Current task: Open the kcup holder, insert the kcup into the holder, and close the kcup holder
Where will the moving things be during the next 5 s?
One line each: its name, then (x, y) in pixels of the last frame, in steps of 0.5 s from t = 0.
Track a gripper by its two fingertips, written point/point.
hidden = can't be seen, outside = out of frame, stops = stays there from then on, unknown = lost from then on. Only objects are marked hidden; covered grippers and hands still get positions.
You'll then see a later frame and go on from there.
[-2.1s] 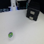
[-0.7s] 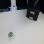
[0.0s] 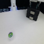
robot gripper: (31, 7)/(36, 8) (31, 9)/(37, 10) (32, 8)/(37, 10) (32, 8)/(37, 10) (31, 9)/(37, 11) (31, 9)/(37, 11) (31, 10)/(36, 12) (30, 11)/(36, 13) (30, 13)/(35, 15) (30, 13)/(35, 15) (30, 14)/(34, 16)

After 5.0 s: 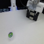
black k-cup holder drawer with silver handle: (33, 11) (33, 13) (32, 14) (32, 16) (32, 16) stops
robot gripper: (30, 14)/(34, 16) (29, 16)/(34, 18) (28, 18)/(33, 21) (27, 20)/(33, 23) (27, 21)/(33, 25) (26, 22)/(33, 27) (23, 23)/(29, 29) (18, 25)/(23, 32) (14, 28)/(16, 35) (10, 31)/(10, 37) (9, 33)/(10, 40)

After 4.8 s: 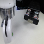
white k-cup with green lid: (11, 36) (11, 36) (11, 36) (11, 36) (11, 35) (14, 31) (18, 23) (22, 16) (27, 9) (33, 7) (35, 9)
robot gripper: (9, 32)/(10, 39) (9, 34)/(9, 41) (9, 34)/(9, 41) (10, 34)/(10, 40) (10, 34)/(10, 39) (12, 29)/(13, 34) (16, 22)/(18, 27) (19, 14)/(22, 19) (24, 8)/(29, 12) (29, 7)/(35, 9) (31, 8)/(37, 10)

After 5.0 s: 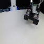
white k-cup with green lid: (35, 9) (35, 9) (34, 10) (34, 10) (33, 10) (32, 10) (32, 10) (33, 10) (33, 11) (33, 12) (33, 12)
robot gripper: (31, 8)/(37, 10) (32, 9)/(37, 11) (32, 9)/(36, 11) (31, 10)/(35, 12) (31, 10)/(35, 12) (30, 10)/(34, 12) (30, 10)/(34, 12) (31, 9)/(35, 11) (31, 10)/(35, 12) (30, 12)/(34, 13) (30, 12)/(34, 14)

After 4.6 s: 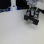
white k-cup with green lid: (33, 12) (33, 12) (33, 12) (32, 12) (32, 13) (32, 14) (32, 15) (32, 15) (32, 15) (32, 15) hidden
robot gripper: (30, 12)/(34, 14) (30, 12)/(34, 14) (30, 12)/(34, 14) (30, 12)/(34, 14) (30, 12)/(35, 14) (29, 12)/(36, 15) (29, 11)/(36, 13) (29, 10)/(37, 12) (27, 13)/(35, 14) (25, 17)/(34, 20) (26, 21)/(35, 24)

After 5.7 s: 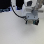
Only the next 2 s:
black k-cup holder drawer with silver handle: (32, 16) (32, 16) (33, 14) (33, 13) (33, 11)
robot gripper: (26, 24)/(34, 24) (28, 24)/(34, 23) (30, 22)/(36, 21) (32, 19)/(37, 18) (33, 16)/(37, 15)

